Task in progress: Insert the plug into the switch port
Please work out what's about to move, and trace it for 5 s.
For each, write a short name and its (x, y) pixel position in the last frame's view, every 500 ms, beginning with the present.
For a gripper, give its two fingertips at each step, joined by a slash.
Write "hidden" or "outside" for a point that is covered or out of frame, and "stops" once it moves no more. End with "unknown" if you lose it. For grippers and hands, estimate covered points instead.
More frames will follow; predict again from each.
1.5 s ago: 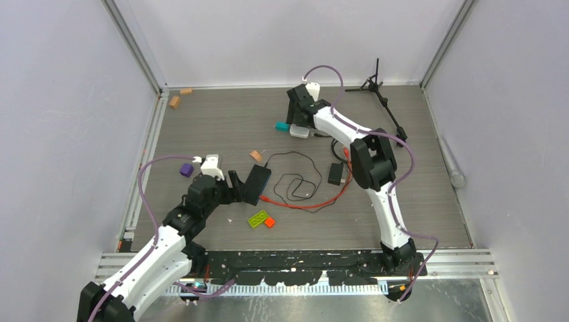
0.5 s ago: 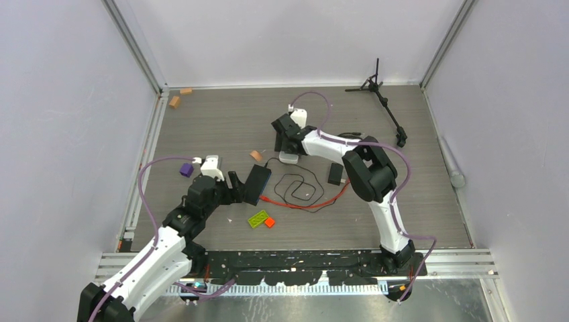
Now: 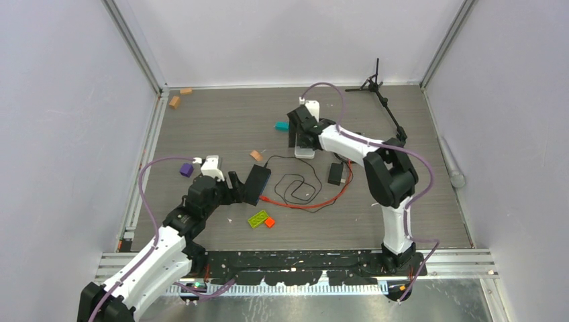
small white box: (305, 148) (301, 146) (298, 145) (294, 145) (287, 142) stops
red ethernet cable with plugs: (321, 204) (321, 204) (321, 204) (321, 204) (321, 204) (321, 204) (321, 204) (320, 205) (319, 205) (315, 205) (295, 224)
robot's left gripper: (227, 186)/(245, 186) (227, 186)/(246, 186) (227, 187)/(246, 187) (228, 189)/(246, 188) (228, 187)/(246, 187) (228, 188)/(246, 187) (228, 188)/(246, 188) (227, 187)/(246, 186) (231, 174)/(250, 175) (248, 158)/(264, 164) (267, 159)/(272, 179)
robot's right gripper: (297, 143)/(316, 143) (292, 140)/(311, 142) (290, 137)/(308, 141) (287, 143)/(305, 147) (298, 137)/(318, 140) (339, 152)/(359, 155) (342, 159)/(355, 160) (346, 157)/(351, 157) (350, 156)/(350, 156) (339, 147)/(340, 147) (297, 177)/(297, 176)

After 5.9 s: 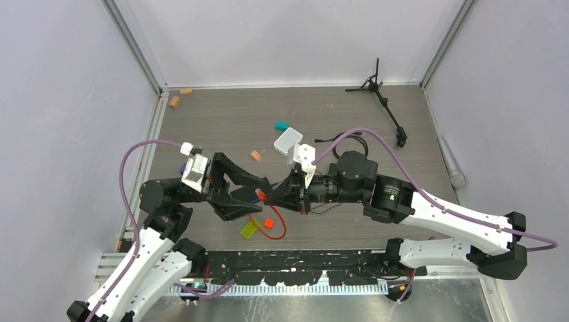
red ethernet cable with plugs: (276, 238) (276, 239) (278, 240) (280, 240) (279, 245) (276, 251) (280, 246) (285, 239) stops
robot's left gripper: (266, 181)/(262, 205) (264, 197)/(263, 199) (264, 197)/(263, 201) (262, 181)/(262, 202) (255, 168)/(262, 181) (260, 181)/(261, 196) (220, 162)/(237, 173) (246, 156)/(257, 164) (258, 157)/(262, 163) (262, 163)/(264, 166) (264, 166)/(264, 167)
robot's right gripper: (265, 199)/(265, 199) (262, 202)/(262, 202) (260, 212)/(261, 197) (268, 200)/(268, 199) (273, 214)/(273, 212) (253, 226)/(252, 224) (268, 191)/(268, 189) (272, 177)/(273, 175) (268, 176)/(270, 174) stops

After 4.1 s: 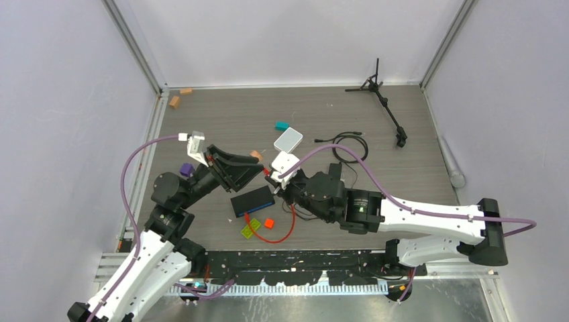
robot's left gripper: (258, 158)/(263, 164) (262, 163)/(264, 166) (264, 166)/(264, 167) (268, 178)/(268, 180) (269, 191)/(268, 194) (269, 191)/(268, 194) (269, 182)/(267, 194) (258, 161)/(263, 180) (262, 166)/(264, 178) (265, 169)/(266, 173) (268, 177)/(268, 178)
robot's right gripper: (267, 176)/(269, 174) (266, 174)/(267, 172) (265, 175)/(266, 173) (276, 184)/(285, 169) (275, 199)/(274, 187) (269, 202)/(267, 195) (268, 198)/(268, 198) (269, 187)/(270, 187) (268, 178)/(268, 178) (265, 179)/(265, 179) (265, 191)/(274, 176)

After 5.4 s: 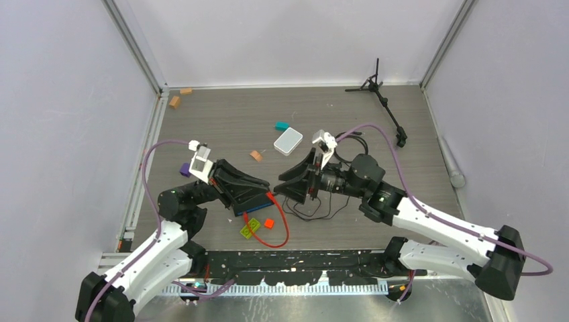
red ethernet cable with plugs: (279, 245) (278, 244) (277, 243) (281, 239) (284, 234) (292, 232) (294, 232) (297, 228) (310, 220) (313, 216) (314, 216)
robot's left gripper: (268, 184)/(267, 186) (266, 188)/(266, 190) (263, 184)/(262, 187) (261, 182)/(261, 185) (262, 167)/(260, 193) (258, 159)/(267, 172) (270, 166)/(277, 178) (271, 168)/(276, 186) (262, 150)/(280, 154) (272, 128)/(291, 132) (277, 130)/(296, 133)
robot's right gripper: (274, 189)/(278, 178) (268, 199)/(266, 190) (266, 197)/(263, 192) (264, 197)/(261, 192) (263, 194)/(262, 192) (293, 178)/(295, 176) (267, 207)/(269, 204) (268, 205)/(269, 202) (311, 154)/(313, 153) (315, 147)/(318, 147) (314, 152)/(317, 152)

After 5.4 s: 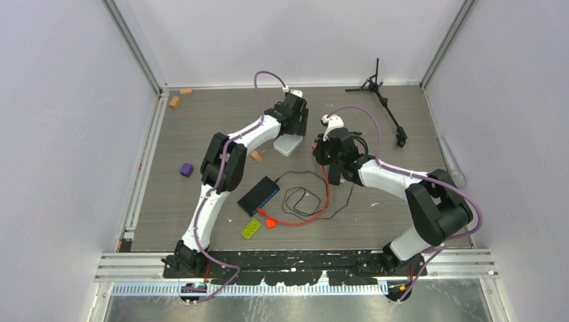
small white box: (288, 142) (282, 149) (269, 158) (260, 163) (257, 164) (256, 164) (267, 160) (275, 157) stops
small tan block: (256, 156) (256, 156) (250, 157) hidden hidden hidden hidden (241, 161) hidden hidden hidden
robot's left gripper: (282, 128)/(300, 131) (281, 134)/(295, 137) (265, 144)/(288, 147) (253, 151)/(276, 153) (244, 151)/(268, 151) (234, 165)/(257, 161) (258, 162)/(279, 157) (251, 151)/(273, 148) (258, 146)/(277, 144) (258, 151)/(276, 150) (254, 154)/(271, 151)
robot's right gripper: (315, 153)/(317, 152) (316, 153)/(318, 152) (311, 155)/(313, 154) (303, 162)/(305, 161) (295, 166)/(297, 165) (295, 166)/(297, 165) (298, 163)/(300, 163) (299, 163)/(301, 162) (292, 166)/(293, 165) (294, 168)/(296, 167) (294, 171)/(295, 170)

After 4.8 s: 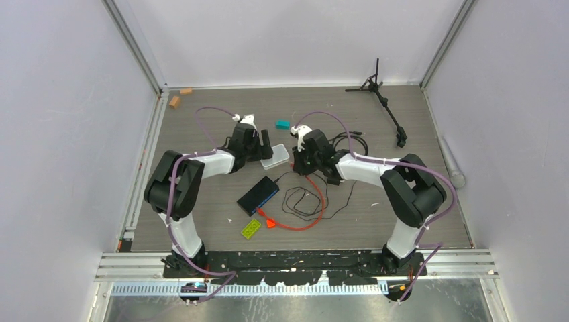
robot's left gripper: (254, 153)/(272, 151) (255, 154)/(271, 152) (264, 158)/(279, 156) (254, 149)/(276, 149) (267, 145)/(285, 146) (273, 147)/(289, 148) stops

